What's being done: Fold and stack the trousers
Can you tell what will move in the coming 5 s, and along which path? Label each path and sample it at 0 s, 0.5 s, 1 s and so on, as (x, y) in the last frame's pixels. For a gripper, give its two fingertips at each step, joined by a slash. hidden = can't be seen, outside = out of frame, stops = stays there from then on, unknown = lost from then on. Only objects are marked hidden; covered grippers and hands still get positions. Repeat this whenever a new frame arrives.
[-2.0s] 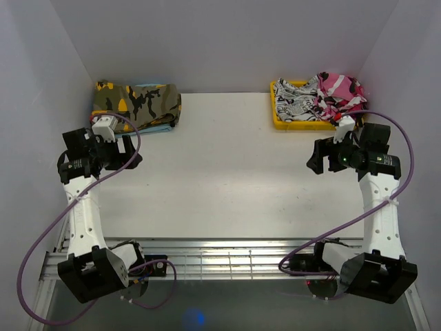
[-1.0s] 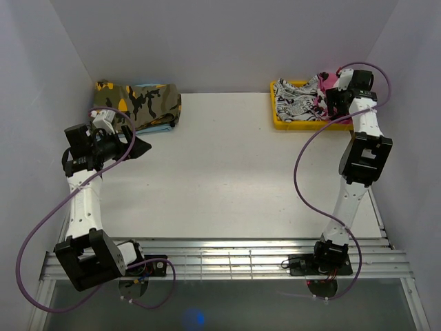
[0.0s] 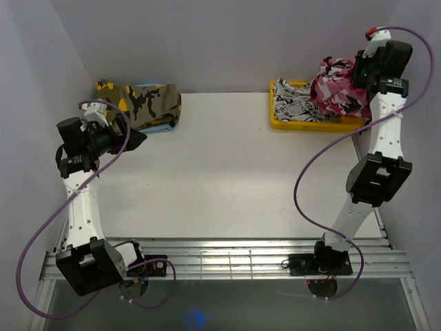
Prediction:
pink camouflage trousers: (340, 90) (282, 117) (261, 154) (253, 176) (255, 165) (249, 151) (252, 188) (252, 187) (252, 186) (234, 152) (214, 178)
robot's left gripper: (129, 138)/(146, 135) (124, 125)/(143, 129) (153, 150)/(166, 160) (215, 139)/(223, 153) (248, 161)/(249, 162) (196, 103)/(196, 103) (177, 167)/(193, 180) (179, 189)/(188, 204) (178, 199)/(181, 217) (177, 186)/(177, 186) (113, 156)/(113, 156)
robot's right gripper: (351, 72)/(353, 72) (321, 71)/(323, 71) (288, 152)/(305, 150) (281, 176)/(296, 172) (281, 188)/(282, 188) (305, 140)/(307, 138) (309, 171)/(321, 151) (289, 142)/(304, 131) (255, 163)/(268, 151) (278, 134)/(278, 134) (372, 150)/(372, 150)

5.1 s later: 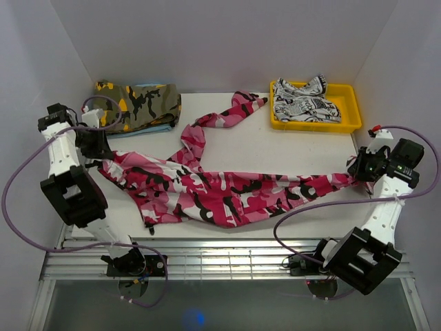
pink camouflage trousers: (211, 183) (212, 191) (212, 192) (214, 186) (215, 174) (216, 171) (218, 183) (222, 201) (225, 218) (216, 219) (216, 218)
robot's left gripper: (109, 157)/(114, 157) (105, 152)/(121, 153) (147, 203)/(151, 220) (149, 212)/(150, 215) (147, 116)/(157, 130) (206, 108)/(221, 119) (215, 148)/(216, 149) (241, 225)/(240, 227) (199, 144)/(202, 163) (147, 181)/(155, 195) (159, 202)/(157, 220)
robot's right gripper: (350, 170)/(350, 170) (327, 172)/(327, 172) (335, 167)/(335, 167) (333, 154)/(333, 154) (314, 156)/(314, 156) (314, 154)/(314, 154) (314, 154)/(314, 154) (315, 149)/(315, 149) (283, 157)/(283, 157) (238, 164)/(238, 164) (235, 161)/(235, 161)

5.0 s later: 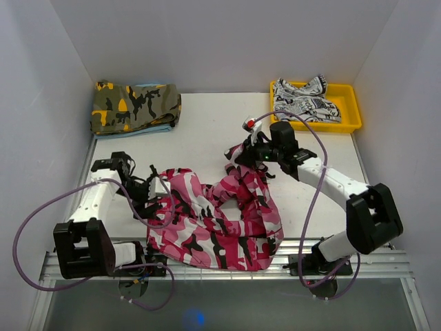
pink camouflage trousers: (216, 218) (213, 204) (217, 203) (224, 195) (238, 175) (247, 168) (241, 163) (191, 162) (178, 158) (187, 163) (197, 168)
robot's left gripper: (157, 198)/(156, 217) (161, 184)/(163, 196) (138, 168)/(140, 187) (147, 213)/(144, 233) (145, 203)/(145, 204) (131, 162)/(132, 163) (122, 131)/(123, 132) (116, 136)/(118, 137) (104, 136)/(105, 136) (103, 138)/(104, 138) (104, 142)/(105, 141)
robot's right gripper: (235, 160)/(235, 160) (258, 155)/(258, 155) (286, 150)/(286, 150) (299, 157)/(299, 157) (309, 147)/(309, 147) (348, 142)/(348, 142) (382, 102)/(382, 102) (360, 78)/(360, 78) (261, 105)/(261, 105) (244, 118)/(259, 109) (266, 168)/(271, 149)

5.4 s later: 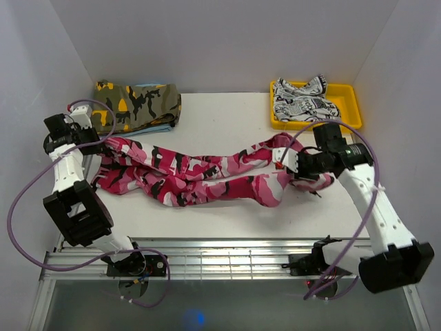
pink camouflage trousers: (205, 172) (207, 171) (208, 171) (208, 171) (208, 171) (207, 177) (204, 188) (204, 195) (206, 195) (209, 195) (211, 196)
robot's left gripper: (102, 145)/(103, 145) (102, 128)/(105, 128) (95, 148)/(113, 156) (115, 187)/(123, 200) (116, 181)/(124, 193) (115, 189)/(115, 189) (91, 206)/(91, 206) (85, 209)/(91, 226) (92, 191)/(100, 207) (99, 189)/(107, 204) (101, 182)/(112, 195)
robot's right gripper: (293, 174)/(293, 174) (317, 191)/(317, 191) (325, 204)/(330, 188) (328, 211)/(337, 202) (311, 222)/(318, 211) (339, 188)/(339, 188) (346, 206)/(346, 205) (350, 208)/(352, 189) (346, 206)/(352, 194) (350, 211)/(350, 209) (368, 194)/(368, 194)

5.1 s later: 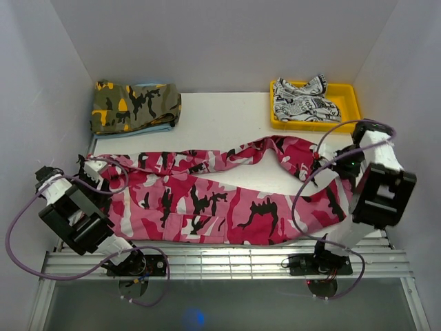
pink camouflage trousers: (212, 196) (212, 194) (212, 194) (216, 193) (218, 192) (218, 192) (218, 192) (223, 188) (219, 197) stops
robot's left gripper: (100, 182)/(113, 193) (89, 177)/(104, 186) (90, 177)/(106, 184) (93, 191)/(104, 194) (84, 169)/(98, 174) (86, 162)/(101, 167) (85, 167)/(100, 169) stops
robot's right gripper: (343, 179)/(343, 179) (353, 174)/(367, 160) (337, 214)/(350, 213) (372, 208)/(372, 208) (357, 187)/(375, 181) (309, 164)/(324, 166) (317, 160)/(317, 160) (340, 146)/(340, 146) (354, 187)/(366, 168) (335, 182)/(342, 162) (320, 181)/(323, 167)

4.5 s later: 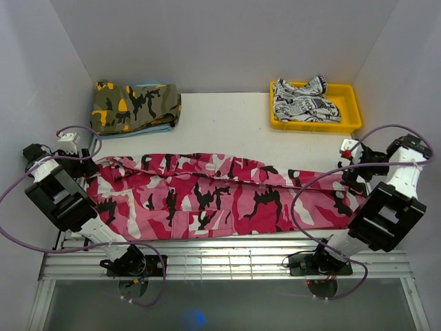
pink camouflage trousers: (220, 197) (220, 197) (221, 196) (221, 194) (223, 193) (223, 193) (222, 193) (221, 193) (219, 194) (220, 197) (225, 188)
robot's left gripper: (84, 167)/(99, 168) (85, 167)/(99, 168) (87, 169)/(101, 170) (91, 176)/(103, 176) (90, 170)/(104, 171) (114, 150)/(123, 164) (125, 154)/(130, 168) (130, 163)/(130, 163) (118, 149)/(118, 149) (115, 153)/(115, 153) (114, 145)/(114, 145)
robot's right gripper: (341, 182)/(349, 161) (321, 180)/(325, 165) (330, 172)/(330, 172) (339, 135)/(339, 135) (334, 187)/(335, 169) (335, 177)/(336, 160) (331, 185)/(331, 177) (337, 157)/(337, 157) (355, 137)/(355, 137) (361, 145)/(361, 145) (348, 167)/(348, 167)

